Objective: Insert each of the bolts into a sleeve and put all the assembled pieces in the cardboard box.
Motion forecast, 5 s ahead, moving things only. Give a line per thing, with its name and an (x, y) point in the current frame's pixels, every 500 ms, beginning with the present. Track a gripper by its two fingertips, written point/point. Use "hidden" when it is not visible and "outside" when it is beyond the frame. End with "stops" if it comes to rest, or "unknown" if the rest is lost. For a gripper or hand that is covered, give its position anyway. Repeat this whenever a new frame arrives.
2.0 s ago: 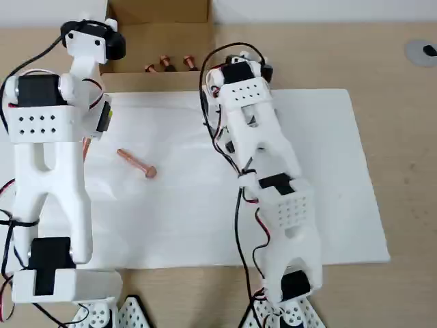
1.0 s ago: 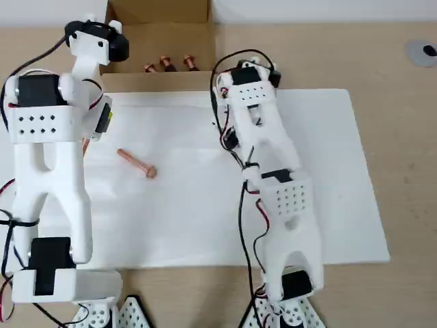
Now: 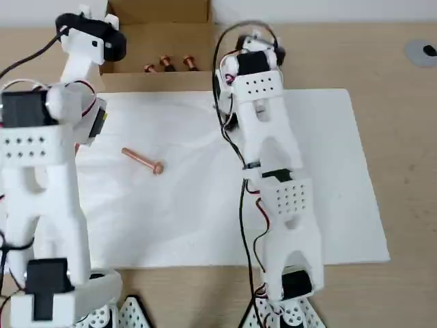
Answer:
copper bolt: (143, 161) (144, 161) (144, 161) (145, 161) (149, 162) (155, 170) (161, 177) (148, 206) stops
black sleeve: hidden (270, 152) (277, 158) (280, 159) (281, 158) (281, 157) (281, 156) (280, 156) (279, 154) (279, 154) hidden
right gripper: (232, 130)/(260, 114) (231, 153)/(257, 137) (228, 157)/(254, 142) (224, 151)/(251, 136) (233, 151)/(259, 137) (236, 121)/(255, 112) (239, 92)/(252, 87) (235, 109)/(250, 103) (216, 181)/(238, 170) (218, 179)/(240, 168) (223, 167)/(245, 156)

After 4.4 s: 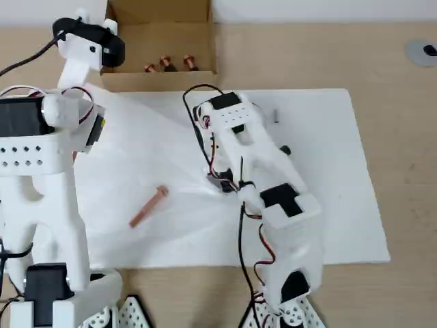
copper bolt: (78, 140) (78, 140) (78, 140) (78, 141) (81, 143) (82, 144) (82, 144) (85, 135) (96, 115) (106, 96) (100, 103)
left gripper: (76, 131)/(86, 133) (76, 131)/(86, 133) (76, 131)/(86, 133) (76, 131)/(87, 133) (79, 132)/(90, 134) (81, 132)/(91, 135) (81, 132)/(91, 135) (83, 124)/(95, 127) (91, 103)/(106, 106) (98, 82)/(117, 85) (88, 88)/(110, 88)
right gripper: (217, 182)/(239, 171) (222, 169)/(244, 158) (227, 156)/(250, 146) (241, 147)/(264, 138) (289, 152)/(314, 149) (311, 173)/(336, 169) (317, 191)/(337, 187) (315, 183)/(329, 180) (299, 162)/(315, 157) (283, 142)/(300, 135) (215, 163)/(232, 153)

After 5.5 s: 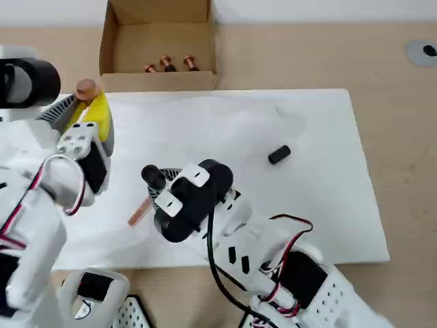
copper bolt: (94, 111) (107, 125) (120, 139) (129, 148) (132, 150) (141, 144) (141, 147) (118, 143) (111, 138) stops
black sleeve: (154, 178) (154, 177) (154, 177) (154, 177) (154, 177) (155, 178) (158, 169) hidden (194, 307) (220, 303) (245, 299)
left gripper: (79, 94)/(102, 91) (90, 108)/(112, 104) (100, 122)/(122, 117) (108, 130)/(129, 125) (113, 130)/(134, 127) (125, 123)/(143, 120) (122, 138)/(142, 135) (136, 157)/(159, 162) (101, 154)/(121, 155) (83, 152)/(103, 150) (105, 159)/(127, 161)
right gripper: (148, 184)/(164, 171) (148, 185)/(164, 171) (148, 185)/(163, 171) (147, 185)/(163, 171) (147, 185)/(163, 171) (148, 185)/(164, 171) (152, 179)/(168, 166) (161, 170)/(172, 156) (162, 164)/(174, 152) (168, 173)/(182, 162) (187, 170)/(203, 162)

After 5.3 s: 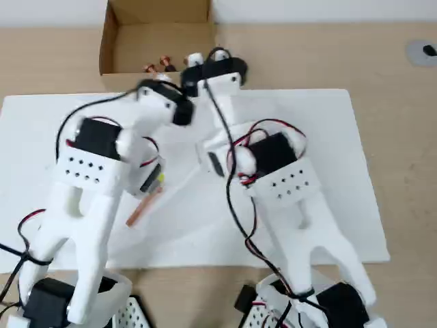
copper bolt: (145, 204) (145, 204) (145, 204) (145, 204) (145, 204) (145, 204) (141, 182) (135, 164) (128, 151) stops
left gripper: (135, 169)/(159, 178) (138, 183)/(162, 193) (138, 187)/(161, 197) (139, 190)/(159, 199) (142, 193)/(156, 201) (144, 195)/(154, 202) (140, 172)/(150, 177) (133, 153)/(143, 157) (126, 140)/(137, 143) stops
right gripper: (208, 152)/(225, 145) (232, 140)/(250, 135) (234, 136)/(252, 132) (234, 136)/(252, 132) (234, 136)/(252, 132) (234, 136)/(252, 132) (236, 135)/(253, 131) (249, 136)/(270, 136) (267, 140)/(293, 147) (276, 145)/(296, 157) (271, 144)/(288, 159)

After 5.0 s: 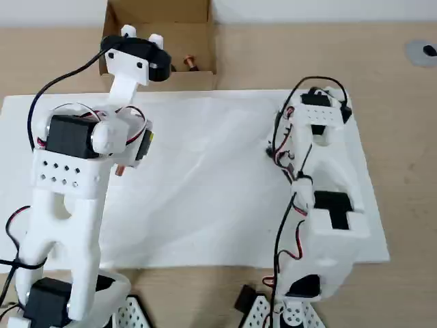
copper bolt: (127, 152) (127, 152) (128, 150) (129, 148) (129, 148) (129, 148) (129, 148) (131, 144) (118, 143) (91, 145) (104, 132)
black sleeve: (277, 149) (264, 131) (262, 130) (260, 128) (252, 127) (252, 129) (252, 130) hidden hidden (252, 144) (194, 162)
left gripper: (126, 140)/(137, 143) (126, 140)/(137, 143) (127, 139)/(138, 142) (128, 137)/(139, 141) (128, 137)/(139, 141) (128, 137)/(139, 141) (128, 137)/(139, 141) (128, 133)/(139, 136) (112, 135)/(126, 136) (81, 143)/(102, 142) (90, 123)/(109, 119)
right gripper: (271, 144)/(288, 159) (264, 120)/(279, 134) (260, 121)/(275, 133) (255, 121)/(269, 131) (246, 121)/(261, 130) (246, 123)/(260, 131) (247, 124)/(260, 132) (267, 92)/(280, 99) (266, 101)/(282, 102) (241, 152)/(262, 143) (185, 169)/(204, 156)

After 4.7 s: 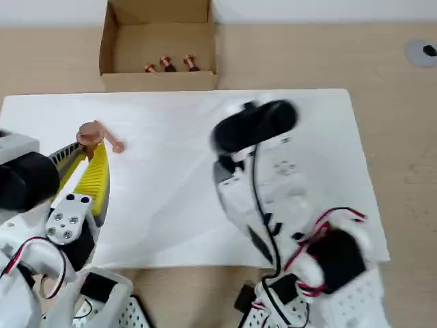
copper bolt: (92, 145) (113, 124) (143, 128) (154, 120) (149, 127) (144, 133) (142, 137) (149, 137) (161, 138) (179, 141) (197, 94)
black sleeve: (227, 159) (172, 164) (173, 160) (164, 171) (163, 171) (162, 171) (161, 173) (165, 171) (171, 163) (181, 151) (197, 101)
left gripper: (82, 143)/(102, 142) (96, 109)/(113, 103) (128, 109)/(144, 105) (141, 102)/(157, 100) (135, 111)/(152, 108) (129, 119)/(147, 116) (127, 124)/(144, 120) (136, 123)/(152, 121) (149, 132)/(165, 132) (165, 153)/(184, 156) (143, 150)/(163, 155)
right gripper: (216, 164)/(236, 154) (165, 172)/(182, 156) (164, 167)/(182, 154) (155, 181)/(172, 163) (154, 181)/(172, 164) (153, 181)/(171, 164) (153, 182)/(170, 165) (156, 179)/(173, 163) (163, 171)/(179, 156) (173, 157)/(191, 144) (187, 102)/(206, 97)

